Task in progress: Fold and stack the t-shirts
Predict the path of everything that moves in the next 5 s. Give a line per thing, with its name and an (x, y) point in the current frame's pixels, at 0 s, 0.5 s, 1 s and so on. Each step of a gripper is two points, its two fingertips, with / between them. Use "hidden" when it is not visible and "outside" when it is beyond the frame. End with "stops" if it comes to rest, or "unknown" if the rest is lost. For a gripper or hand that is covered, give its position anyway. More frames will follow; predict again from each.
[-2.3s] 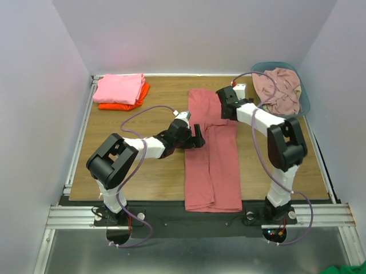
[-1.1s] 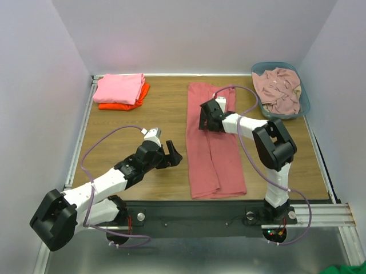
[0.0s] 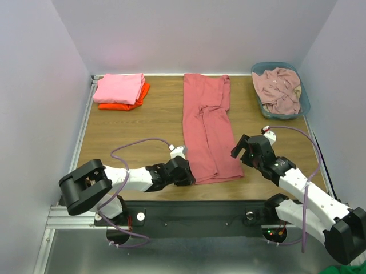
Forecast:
dusty red t-shirt: (210, 130) (210, 132) (210, 133) (210, 132) (209, 124) (208, 116) (209, 112) (209, 112) (209, 112) (208, 111) (206, 110)
robot's left gripper: (193, 180)/(196, 180) (193, 182)/(193, 182) (193, 183)/(193, 183) (196, 185)/(196, 185) (194, 151)/(194, 151) (190, 127)/(190, 127) (189, 115)/(189, 115) (177, 116)/(194, 114) (170, 147)/(187, 144) (162, 163)/(177, 159) (170, 150)/(187, 146)
robot's right gripper: (233, 150)/(249, 159) (232, 169)/(247, 178) (236, 181)/(236, 182) (240, 176)/(240, 176) (240, 150)/(240, 150) (234, 116)/(234, 116) (232, 111)/(232, 111) (220, 105)/(237, 111) (202, 118)/(217, 122) (195, 96)/(210, 98) (222, 111)/(237, 118)

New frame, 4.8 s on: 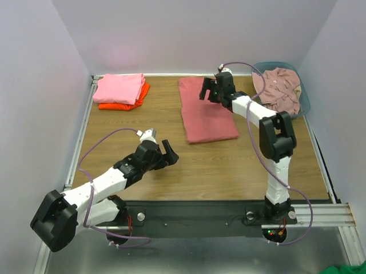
dusty red t-shirt: (207, 111) (206, 110) (206, 110) (213, 117) (209, 140) (205, 135) (204, 128) (203, 122) (203, 119) (203, 119) (197, 116)
robot's left gripper: (162, 161)/(178, 156) (183, 141)/(195, 139) (188, 143)/(193, 143) (192, 149)/(192, 149) (200, 181)/(200, 181) (195, 156)/(195, 156) (180, 122)/(180, 122) (177, 110)/(177, 110) (167, 120)/(182, 114) (175, 128)/(189, 122) (181, 118)/(181, 118)
robot's right gripper: (201, 94)/(217, 97) (233, 131)/(246, 141) (230, 132)/(238, 139) (235, 147)/(235, 147) (239, 168)/(239, 168) (243, 141)/(243, 141) (229, 108)/(229, 109) (219, 98)/(220, 99) (216, 105)/(229, 111) (232, 137)/(246, 143) (236, 137)/(249, 144)

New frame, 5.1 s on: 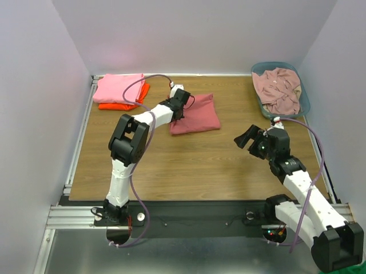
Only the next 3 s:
dusty red t-shirt: (195, 115) (161, 100) (132, 79) (127, 83) (124, 89) stops
robot's left gripper: (174, 115)/(174, 115) (146, 87)/(147, 87) (123, 59)/(123, 60) (117, 67)/(117, 68) (89, 77)/(107, 79) (100, 70)/(120, 61) (147, 153)/(165, 147)
robot's right gripper: (235, 138)/(250, 146) (234, 140)/(249, 146) (233, 141)/(248, 148) (233, 142)/(248, 149) (233, 142)/(248, 149) (237, 140)/(252, 147) (242, 144)/(257, 151)

